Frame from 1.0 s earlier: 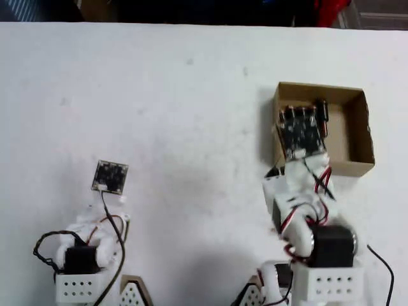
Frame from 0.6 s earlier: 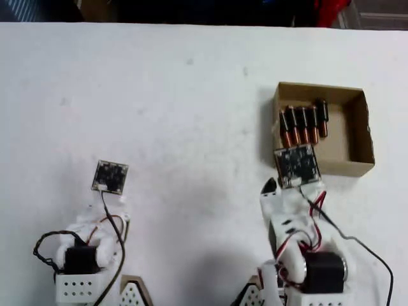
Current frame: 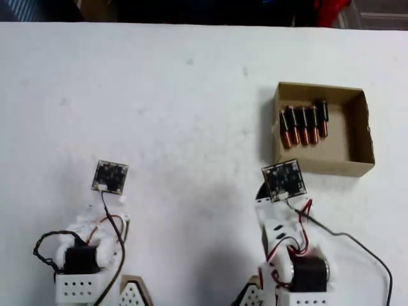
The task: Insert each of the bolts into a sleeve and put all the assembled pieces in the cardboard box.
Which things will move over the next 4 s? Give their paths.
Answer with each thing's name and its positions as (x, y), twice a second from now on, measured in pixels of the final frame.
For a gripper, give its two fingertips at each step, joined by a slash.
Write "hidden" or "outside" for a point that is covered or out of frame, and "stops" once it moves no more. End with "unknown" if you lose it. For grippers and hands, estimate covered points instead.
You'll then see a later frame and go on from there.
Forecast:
right gripper: (266, 182)/(280, 180) (263, 197)/(275, 195) (266, 207)/(277, 206) (278, 211)/(287, 211) stops

